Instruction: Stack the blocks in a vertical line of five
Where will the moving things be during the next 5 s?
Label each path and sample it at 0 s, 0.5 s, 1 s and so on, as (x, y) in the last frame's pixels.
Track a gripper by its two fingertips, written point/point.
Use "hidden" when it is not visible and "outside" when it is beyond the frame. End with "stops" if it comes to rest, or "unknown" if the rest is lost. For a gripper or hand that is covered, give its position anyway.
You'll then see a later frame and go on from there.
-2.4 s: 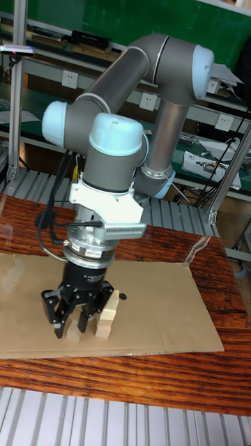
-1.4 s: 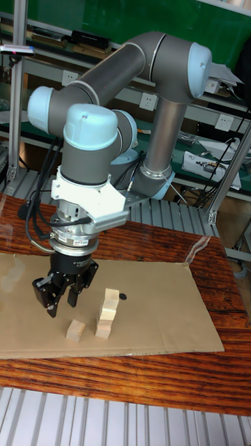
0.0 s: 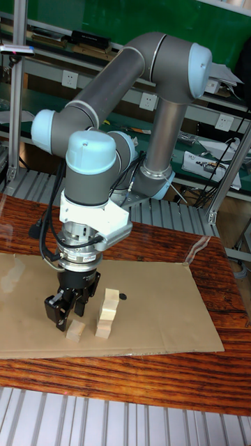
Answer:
wooden cube: (76, 331) (76, 331) (75, 331) (74, 331) (74, 331) (74, 331) (73, 330) (72, 329) (71, 328) (77, 307) (83, 286)
black two-finger gripper: (61, 330)/(79, 315) (63, 333)/(78, 320) (63, 334)/(78, 320) (63, 334)/(78, 321) (62, 335)/(78, 322) (64, 335)/(79, 322) (64, 334)/(78, 322) (63, 332)/(76, 322) (62, 331)/(75, 321) (68, 308)/(83, 302) (74, 286)/(90, 282)

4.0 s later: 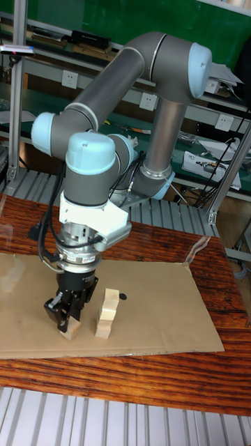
wooden cube: (71, 328) (77, 307) (83, 286) (88, 270) (98, 278) (109, 287) (107, 286) (106, 286) (106, 289) (108, 285) (111, 281)
black two-finger gripper: (62, 331)/(75, 321) (68, 308)/(83, 302) (74, 286)/(90, 282) (79, 268)/(97, 266) (89, 275)/(108, 276) (100, 282)/(118, 285) (98, 281)/(117, 285) (97, 282)/(116, 286) (97, 285)/(116, 289) (99, 281)/(119, 285) (101, 276)/(121, 280)

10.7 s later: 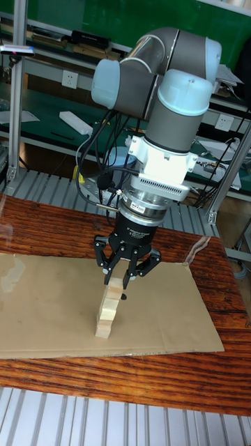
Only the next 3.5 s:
black two-finger gripper: (106, 284)/(125, 288) (106, 284)/(125, 289) (106, 285)/(124, 289) (106, 285)/(126, 289) (105, 286)/(127, 290) (106, 284)/(128, 288) (109, 280)/(126, 283) (111, 277)/(124, 279)

